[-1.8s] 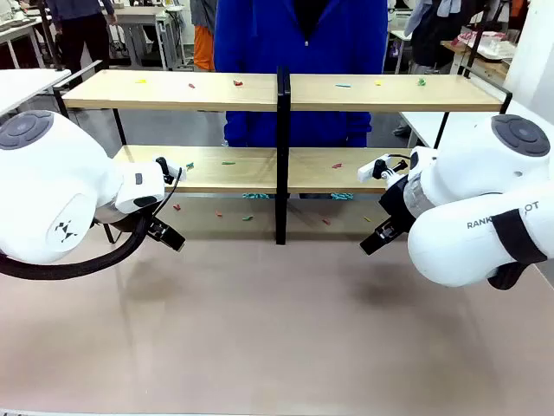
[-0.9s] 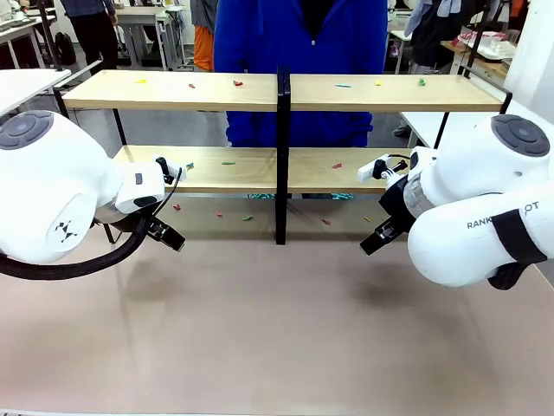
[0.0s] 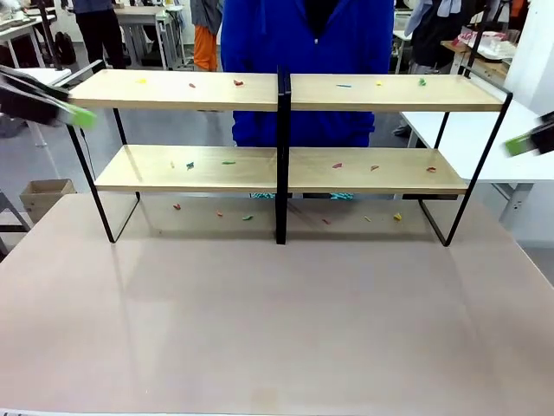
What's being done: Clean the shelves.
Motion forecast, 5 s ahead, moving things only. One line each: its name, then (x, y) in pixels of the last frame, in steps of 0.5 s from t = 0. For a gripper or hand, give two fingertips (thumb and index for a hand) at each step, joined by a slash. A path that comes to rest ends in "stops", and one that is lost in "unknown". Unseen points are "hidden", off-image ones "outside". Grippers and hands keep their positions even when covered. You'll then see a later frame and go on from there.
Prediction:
turquoise microfiber duster: (286, 187) (291, 182) (303, 99) (287, 19) (269, 0) (266, 0) (263, 0) (252, 0) (244, 0) (240, 0) (239, 1)
hand on the left: outside (270, 156)/(263, 166) (283, 95)/(274, 105) (277, 21)/(268, 26) outside (259, 0)/(251, 2) (260, 0)/(251, 2) (262, 1)/(245, 1) (265, 2)/(243, 1) (268, 4)/(244, 3) (268, 6)/(245, 5)
robot's left gripper: (101, 133)/(82, 112) (20, 138)/(22, 125) (18, 132)/(14, 120) (20, 99)/(4, 83) (32, 87)/(14, 71) (28, 86)/(11, 69) (29, 86)/(12, 69) (29, 86)/(11, 69) (29, 86)/(11, 69) (29, 86)/(11, 69) (39, 84)/(25, 70)
robot's right gripper: (529, 129)/(496, 150) outside outside outside/(542, 154) outside/(540, 133) outside/(544, 112) outside/(538, 109) outside/(545, 97) outside stops

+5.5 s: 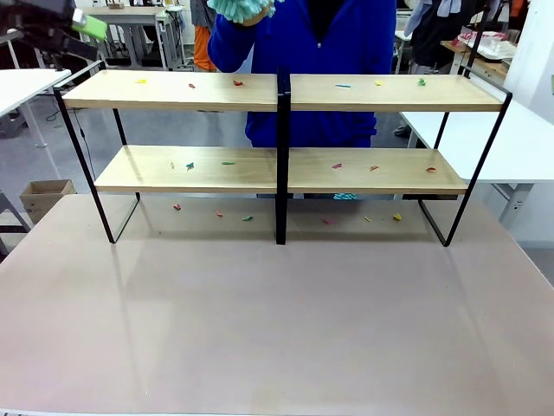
turquoise microfiber duster: (327, 187) (327, 187) (327, 187) (327, 187) (327, 187) (327, 187) (328, 187) (334, 187) (339, 187) hidden (338, 184)
hand on the left: (268, 8)/(246, 7) (264, 12)/(243, 10) (265, 15)/(244, 13) (265, 12)/(244, 12) (265, 10)/(244, 11) (264, 10)/(244, 10) (264, 12)/(245, 11) outside outside (260, 194)/(249, 197) (260, 194)/(249, 197)
robot's left gripper: (107, 39)/(100, 60) (111, 31)/(105, 61) outside/(167, 27) outside/(215, 28) outside/(225, 24) outside/(226, 18) (229, 6)/(228, 13) (186, 8)/(185, 16) outside outside outside

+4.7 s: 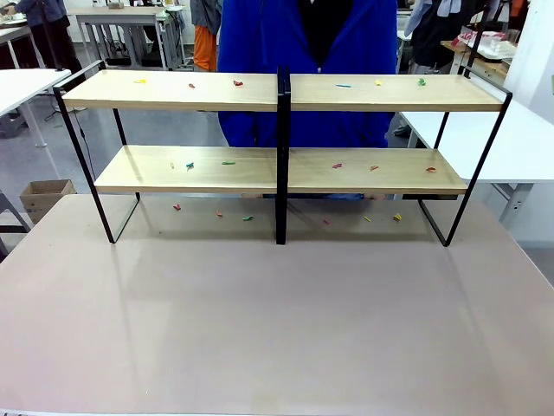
turquoise microfiber duster: hidden hidden hidden (13, 61) (48, 225) (57, 207) (130, 203) (130, 198) (97, 181) (99, 187) (101, 193)
turquoise microfiber duster: hidden (338, 184) (325, 186) hidden (331, 172) (299, 145) (300, 103) (307, 115) (313, 131) (345, 134) (377, 138)
hand on the left: (260, 194)/(249, 197) (260, 194)/(249, 197) outside (280, 154)/(274, 162) (294, 140)/(287, 147) (260, 127)/(258, 133) outside (296, 74)/(292, 86) (312, 78)/(307, 91) (334, 92)/(330, 103) (357, 107)/(352, 114)
hand on the right: (366, 195)/(375, 199) (368, 195)/(377, 199) (352, 192)/(357, 198) outside (349, 153)/(353, 165) (356, 159)/(361, 170) (351, 159)/(357, 170) (352, 158)/(357, 170) (355, 157)/(360, 168) outside outside
robot's left gripper: outside outside outside outside outside outside (98, 223)/(97, 222) (109, 220)/(107, 220) (51, 208)/(50, 208) outside outside

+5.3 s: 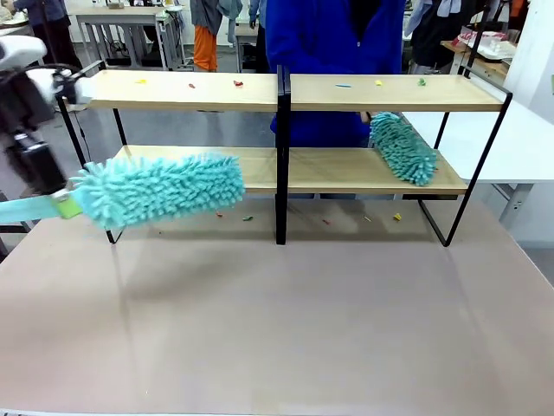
turquoise microfiber duster: (102, 196) (163, 179) (168, 176) (156, 176) (139, 174) (123, 172) (90, 167) (98, 168) (72, 185) (27, 106) hidden
turquoise microfiber duster: (396, 140) (434, 142) (397, 133) (364, 127) hidden hidden hidden (263, 176) (287, 136) (297, 46) (274, 27)
red paper scrap: (434, 169) hidden hidden (454, 216) stops
hand on the left: (370, 115)/(365, 121) (399, 117)/(389, 123) (364, 116)/(356, 123) (322, 127)/(315, 134) (293, 156)/(286, 162) (265, 186)/(257, 191) (259, 192)/(251, 197) outside outside (278, 7)/(277, 19) (263, 7)/(256, 19)
hand on the right: outside (378, 153)/(383, 164) outside outside outside (357, 194)/(365, 198) (361, 194)/(369, 198) outside outside outside outside
robot's left gripper: (62, 221)/(61, 221) (146, 203)/(142, 203) (157, 189)/(152, 189) (154, 204)/(149, 205) (157, 198)/(152, 199) (126, 198)/(120, 199) (67, 191)/(59, 191) (86, 189)/(79, 189) (57, 219)/(52, 218) outside outside

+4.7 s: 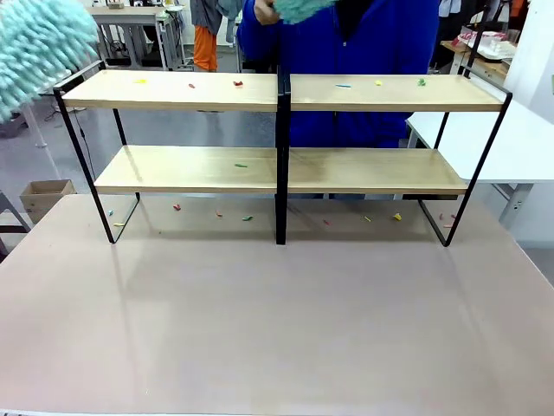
turquoise microfiber duster: (9, 65) hidden hidden (2, 22) hidden hidden hidden hidden (43, 234) (61, 232) (145, 224)
turquoise microfiber duster: (299, 5) (258, 42) (216, 49) (173, 45) (147, 36) (131, 18) (168, 46) (246, 130) (261, 179) hidden hidden
yellow paper scrap: (140, 81) (140, 81) (140, 81) (140, 81) hidden hidden (87, 204) (87, 204) hidden hidden (87, 204)
red paper scrap: (238, 83) (238, 83) (196, 83) hidden hidden hidden hidden hidden hidden hidden hidden
hand on the left: (278, 7)/(277, 19) (253, 7)/(242, 19) (230, 14)/(217, 20) (200, 14)/(189, 17) (181, 11)/(173, 15) (167, 10)/(168, 14) (176, 35)/(175, 40) (201, 74)/(190, 80) outside (258, 192)/(250, 197) outside
robot's left gripper: outside outside outside outside outside outside outside outside outside outside (111, 252)/(110, 250)

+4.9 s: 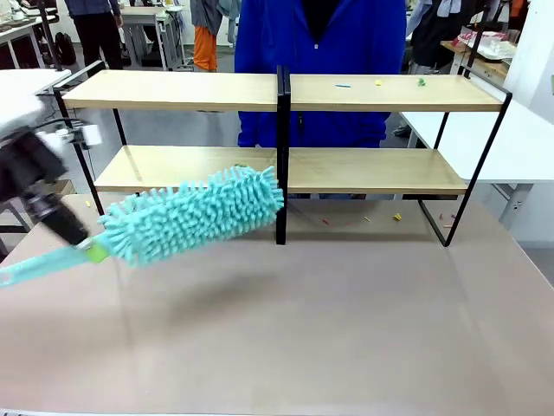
turquoise microfiber duster: (140, 230) (162, 201) (179, 179) (175, 179) (143, 178) (92, 176) (81, 178) (88, 180) (104, 185) (30, 221) hidden
turquoise microfiber duster: hidden hidden (271, 137) (305, 67) (331, 44) (351, 55) (386, 55) (422, 57) (452, 56) (441, 29) (372, 123)
light blue paper scrap: (343, 86) (343, 86) (343, 86) (343, 86) hidden hidden hidden hidden (452, 160) (428, 207) (428, 207)
yellow paper scrap: (378, 83) (378, 83) (378, 83) (378, 83) (378, 83) (378, 83) hidden hidden hidden (448, 205) (448, 205)
crumpled green paper scrap: (422, 82) (422, 82) (422, 82) (422, 82) (422, 82) (422, 82) (422, 82) hidden (468, 171) (457, 208) (457, 208)
thin green paper scrap: (241, 166) hidden hidden hidden hidden hidden hidden (126, 212) (126, 212) hidden (126, 212)
hand on the left: outside outside (268, 110)/(258, 116) (296, 43)/(288, 62) (321, 20)/(313, 41) (344, 26)/(334, 42) (369, 28)/(361, 41) (398, 34)/(392, 45) (419, 33)/(414, 44) (406, 24)/(402, 34) (334, 106)/(326, 114)
robot's left gripper: (94, 265)/(94, 263) (131, 216)/(128, 215) (164, 204)/(161, 204) (163, 207)/(159, 207) (121, 193)/(116, 194) (76, 201)/(69, 202) (68, 204)/(61, 204) (76, 209)/(69, 209) (80, 217)/(75, 215) outside outside

